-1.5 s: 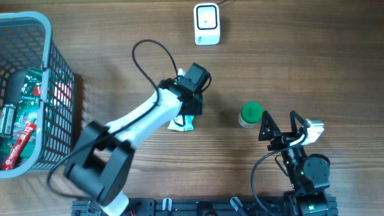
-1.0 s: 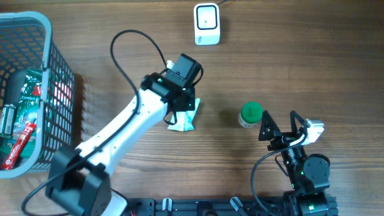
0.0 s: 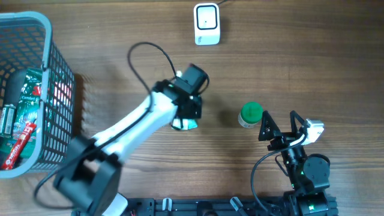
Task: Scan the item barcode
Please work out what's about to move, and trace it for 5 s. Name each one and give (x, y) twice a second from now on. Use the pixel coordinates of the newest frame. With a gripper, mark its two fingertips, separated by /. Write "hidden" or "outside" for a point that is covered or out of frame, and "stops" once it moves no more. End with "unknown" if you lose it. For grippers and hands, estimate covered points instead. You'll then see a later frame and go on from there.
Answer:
teal wipes packet: (185, 114) (187, 115) (189, 115) (191, 116) (192, 121) (197, 122) (204, 119) (212, 117) stops
robot's left gripper: (188, 111)/(191, 111) (154, 94)/(157, 94) (163, 104)/(164, 104) (181, 109)/(182, 109) (178, 107)/(178, 107) (175, 120)/(175, 120) (187, 123)/(190, 123) (195, 116)/(197, 116) (189, 95)/(189, 95) outside outside/(11, 57)

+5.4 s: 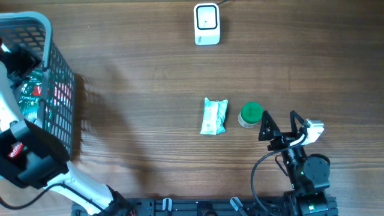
small red and white tissue pack: (62, 93) (62, 94) (62, 102) (62, 103) (59, 101) (43, 90) (27, 78) (31, 62) (91, 64) (157, 92) (169, 105)
robot's left gripper: (23, 78)/(39, 63) (47, 96)/(62, 82) (57, 97)/(61, 93) (30, 105)/(46, 88) (48, 113)/(65, 96) (55, 110)/(63, 101) (41, 91)/(41, 90) (2, 62)/(2, 62) (95, 57)/(95, 57) (158, 104)/(158, 104) (158, 112)/(181, 111)

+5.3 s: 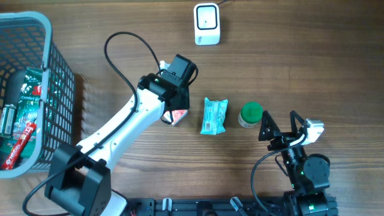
small red and white tissue pack: (176, 113) (175, 113) (178, 113) (185, 112) (177, 112) (176, 112) (176, 110) (177, 108) (178, 106) (183, 106) (188, 106)
robot's left gripper: (167, 100)/(182, 100) (175, 109)/(178, 110) (177, 115)/(177, 115) (193, 119)/(193, 119) (189, 102)/(194, 102) (158, 104)/(168, 104) (167, 110)/(175, 110) (174, 111)/(174, 111) (175, 103)/(175, 103) (188, 106)/(188, 106) (186, 105)/(193, 107)

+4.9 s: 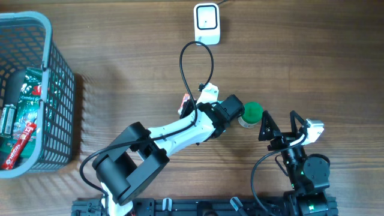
red Nescafe stick sachet: (19, 146) (19, 146) (19, 146) (19, 146) (19, 146) (19, 146) (19, 146) hidden hidden (1, 78) (41, 59)
robot's left gripper: (186, 105)/(191, 107) (190, 106)/(197, 108) (191, 102)/(199, 105) (39, 32)/(60, 18) outside (22, 148)/(17, 130) (27, 153)/(20, 138) (27, 150)/(25, 145) (3, 135)/(3, 135) outside (53, 58)/(53, 58)

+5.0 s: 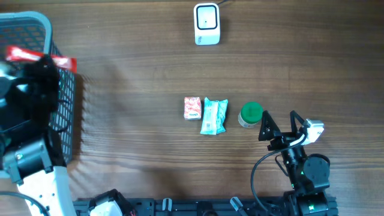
red Nescafe stick sachet: (41, 59) (113, 83) (140, 91) (167, 100) (190, 108) (195, 115) stops
robot's left gripper: (53, 58)/(53, 58) (117, 86)/(117, 86) (165, 112)/(165, 112) (175, 114)/(175, 114) (194, 109)/(194, 109) (202, 111)/(207, 111) (189, 85)/(218, 88) (31, 29)/(72, 12) outside/(2, 71) outside/(10, 103) (0, 121)/(20, 104)

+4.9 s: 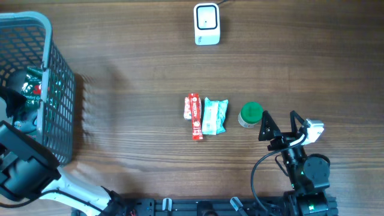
small dark green and silver pack: hidden hidden hidden hidden (8, 118) (8, 118) hidden hidden (119, 62) (167, 88) (190, 104)
robot's left gripper: outside/(16, 105) (12, 119)/(28, 109) (40, 108)/(52, 99) (11, 107)/(32, 95) (1, 127)/(19, 111) (15, 125)/(24, 116) (16, 115)/(18, 112) outside/(1, 46) (110, 63)/(114, 62) (171, 94)/(174, 94) (200, 110)/(204, 111)

